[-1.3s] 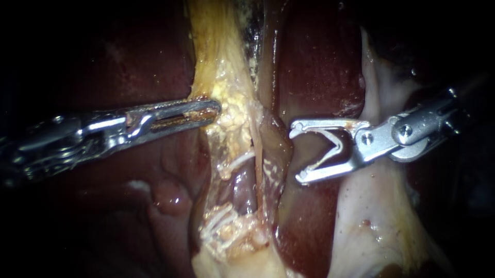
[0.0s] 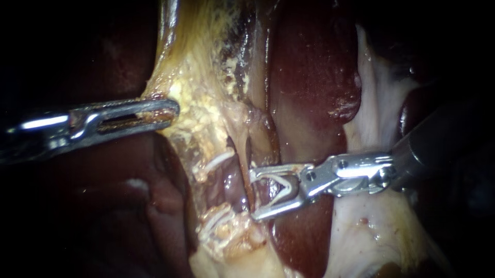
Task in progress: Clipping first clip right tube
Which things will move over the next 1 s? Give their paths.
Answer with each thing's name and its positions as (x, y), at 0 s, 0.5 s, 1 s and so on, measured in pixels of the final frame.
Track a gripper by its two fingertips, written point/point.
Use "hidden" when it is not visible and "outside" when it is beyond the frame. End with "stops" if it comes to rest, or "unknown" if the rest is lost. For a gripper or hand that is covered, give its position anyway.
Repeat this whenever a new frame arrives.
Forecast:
white surgical clip: (272, 191) (253, 206) (256, 201)
right gripper: (251, 172)/(254, 217) (230, 190)/(237, 232) (234, 198)/(234, 208)

